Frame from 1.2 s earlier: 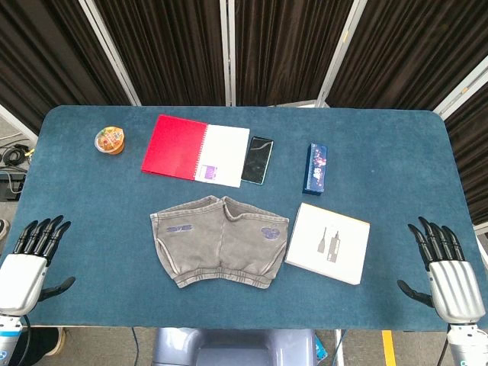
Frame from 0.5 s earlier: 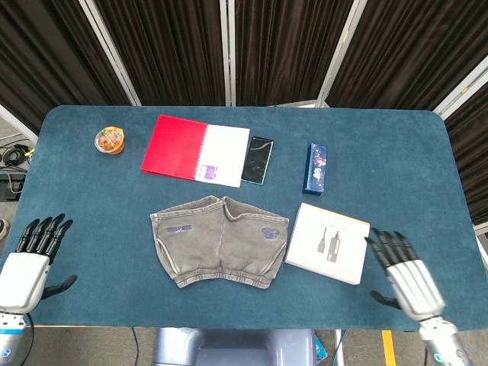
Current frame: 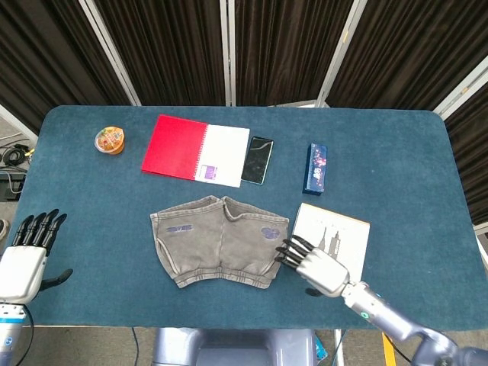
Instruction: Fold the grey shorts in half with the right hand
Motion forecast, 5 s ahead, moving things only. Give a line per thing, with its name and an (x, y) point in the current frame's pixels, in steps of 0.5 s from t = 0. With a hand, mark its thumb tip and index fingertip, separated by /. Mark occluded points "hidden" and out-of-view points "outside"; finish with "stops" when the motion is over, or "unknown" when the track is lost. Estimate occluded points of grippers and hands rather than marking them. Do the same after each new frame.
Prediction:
grey shorts: (220, 242) (220, 242) (219, 242) (221, 246) (238, 260) (247, 271) (235, 268) (228, 266) (224, 267) stops
flat white box: (328, 243) (328, 243) (328, 243) (328, 243) (332, 245) (341, 247) stops
left robot hand: (72, 270)/(66, 215) (70, 269)/(64, 213) (70, 269)/(63, 213) (70, 269)/(64, 214) (71, 271)/(65, 215) (71, 271)/(65, 215) (67, 269)/(60, 212) (63, 265)/(53, 209) stops
right robot hand: (307, 290)/(275, 259) (274, 280)/(252, 263) (264, 273)/(249, 263) (264, 272)/(254, 266) (285, 286)/(276, 282) (283, 300)/(275, 298) (244, 299)/(235, 296) (213, 295)/(205, 292) (199, 298)/(190, 295) (195, 296)/(173, 291) (211, 272)/(185, 264)

